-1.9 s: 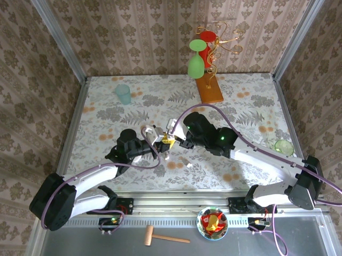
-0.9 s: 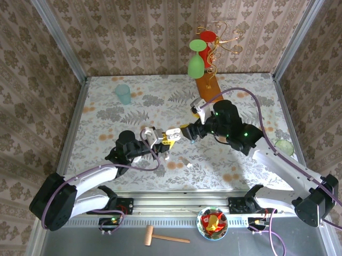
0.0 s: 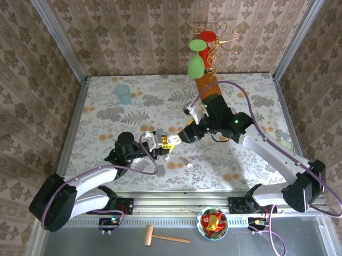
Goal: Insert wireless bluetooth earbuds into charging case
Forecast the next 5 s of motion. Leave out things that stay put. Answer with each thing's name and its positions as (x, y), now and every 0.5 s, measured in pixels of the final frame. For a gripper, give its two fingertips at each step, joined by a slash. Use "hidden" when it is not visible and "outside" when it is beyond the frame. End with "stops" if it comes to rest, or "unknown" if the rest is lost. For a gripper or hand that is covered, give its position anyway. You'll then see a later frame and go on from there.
white charging case: (174, 139) (174, 139) (175, 142) (174, 144) (173, 146) (177, 141) hidden hidden hidden (213, 119) (213, 119)
robot's left gripper: (174, 141)/(175, 144) (174, 142)/(175, 145) (174, 143)/(175, 146) (174, 142)/(175, 145) (173, 147)/(174, 150) (172, 141)/(174, 152) (156, 129)/(169, 145) (155, 129)/(169, 144) (135, 128)/(152, 131) (124, 135)/(136, 128) (127, 138)/(138, 130)
robot's right gripper: (178, 133)/(187, 123) (180, 130)/(187, 119) (176, 134)/(184, 123) (183, 151)/(187, 135) (177, 151)/(176, 140) (176, 146)/(176, 142) (194, 123)/(197, 122) (208, 120)/(210, 121) (209, 116)/(221, 118) (170, 136)/(178, 124) (155, 140)/(160, 127)

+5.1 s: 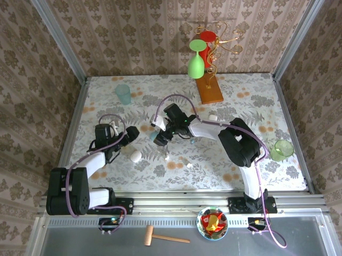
blue charging case: (156, 137) (156, 137) (156, 137) (168, 135) (176, 135) (176, 139) (174, 143) stops
robot's left gripper: (127, 138)/(138, 130) (127, 137)/(138, 129) (127, 137)/(138, 129) (130, 129)/(142, 127) (160, 127)/(169, 143) (173, 137)/(175, 156) (176, 141)/(176, 154) (177, 141)/(177, 151) (177, 143)/(177, 150) stops
robot's right gripper: (154, 139)/(159, 127) (155, 141)/(159, 131) (157, 139)/(158, 134) (168, 143)/(170, 137) (180, 137)/(182, 130) (178, 143)/(178, 136) (178, 147)/(177, 140) (178, 148)/(177, 141) (178, 148)/(177, 140) (177, 147)/(178, 135) (177, 139)/(180, 126)

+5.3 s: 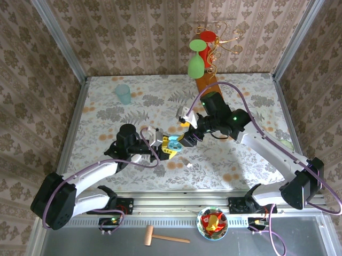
blue charging case: (175, 143) (173, 137) (169, 131) (167, 129) (167, 129) (168, 129) (168, 129) (162, 126) (157, 124) (154, 124) (154, 124)
robot's left gripper: (177, 145)/(177, 152) (174, 138)/(175, 145) (169, 131)/(171, 137) (169, 130)/(171, 136) (169, 130)/(171, 136) (169, 130)/(171, 136) (170, 130)/(172, 136) (164, 126)/(167, 132) (158, 123)/(162, 129) stops
robot's right gripper: (177, 139)/(180, 125) (183, 133)/(189, 118) (194, 118)/(205, 115) (193, 132)/(201, 132) (185, 126)/(193, 125) (184, 128)/(191, 126) (184, 131)/(191, 129) (189, 127)/(196, 124) (188, 127)/(194, 125) (187, 130)/(192, 128) (188, 131)/(192, 129)

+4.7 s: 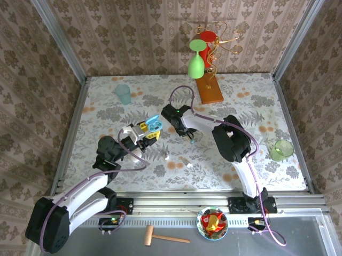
blue charging case: (154, 124) (154, 124) (155, 124) (156, 125) (158, 125) (163, 125) (169, 127) stops
blue earbud: hidden hidden hidden hidden (197, 129) (189, 126) (173, 131) stops
robot's left gripper: (155, 124)/(159, 130) (155, 124)/(159, 130) (155, 124)/(159, 130) (156, 124)/(160, 130) (159, 126)/(163, 131) (164, 126)/(168, 132) (170, 129)/(172, 135) stops
robot's right gripper: (187, 130)/(192, 128) (187, 131)/(191, 129) (188, 130)/(191, 129) (192, 131)/(195, 130) (194, 123)/(196, 124) (187, 121)/(189, 122) (173, 127)/(174, 126) (172, 127)/(173, 127) (172, 126)/(174, 126) (172, 126)/(176, 125) (186, 131)/(192, 126)

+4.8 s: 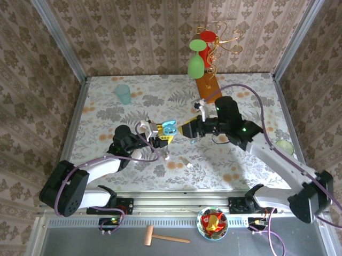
blue charging case: (169, 128) (168, 127) (167, 127) (167, 127) (168, 127) (168, 127) (168, 127) (167, 127) (165, 126) (158, 123) (152, 120)
blue earbud: (172, 131) (170, 130) (170, 130) (170, 130) (170, 130) (170, 130) (170, 130) (170, 130) (167, 128) (161, 125) (155, 122)
robot's left gripper: (171, 129)/(173, 135) (169, 127)/(171, 134) (169, 127)/(171, 134) (169, 128)/(171, 134) (169, 128)/(171, 135) (170, 128)/(172, 135) (169, 128)/(171, 134) (169, 128)/(171, 135) (164, 125)/(167, 131) (150, 119)/(155, 124) (150, 120)/(155, 125)
robot's right gripper: (179, 128)/(184, 124) (195, 128)/(203, 126) (185, 130)/(192, 130) (185, 136)/(191, 136) (187, 145)/(193, 145) (186, 144)/(193, 143) (184, 140)/(191, 138) (187, 146)/(193, 144) (190, 145)/(197, 142) (189, 144)/(194, 141) (187, 146)/(191, 144)

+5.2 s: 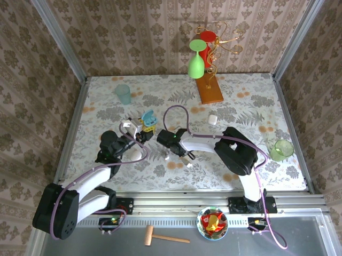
blue charging case: (149, 118) (149, 118) (150, 119) (154, 121) (161, 124) (162, 125) (163, 125) (163, 125) (163, 125) (165, 128) (165, 125)
blue earbud: (153, 121) (153, 121) (154, 121) (158, 123) (165, 126) hidden hidden hidden hidden (168, 131) hidden
robot's left gripper: (150, 120)/(155, 125) (150, 120)/(155, 125) (151, 120)/(155, 125) (155, 122)/(159, 127) (163, 126)/(167, 131) (164, 126)/(168, 131) (164, 125)/(168, 130) (164, 125)/(168, 130) (165, 125)/(168, 131) (165, 128)/(168, 134) (165, 123)/(169, 129)
robot's right gripper: (187, 147)/(190, 144) (187, 146)/(190, 144) (188, 146)/(189, 144) (185, 135)/(188, 134) (168, 127)/(170, 126) (157, 125)/(160, 124) (157, 127)/(159, 126) (156, 126)/(162, 124) (162, 121)/(170, 117) (165, 117)/(176, 114) (170, 123)/(177, 124)

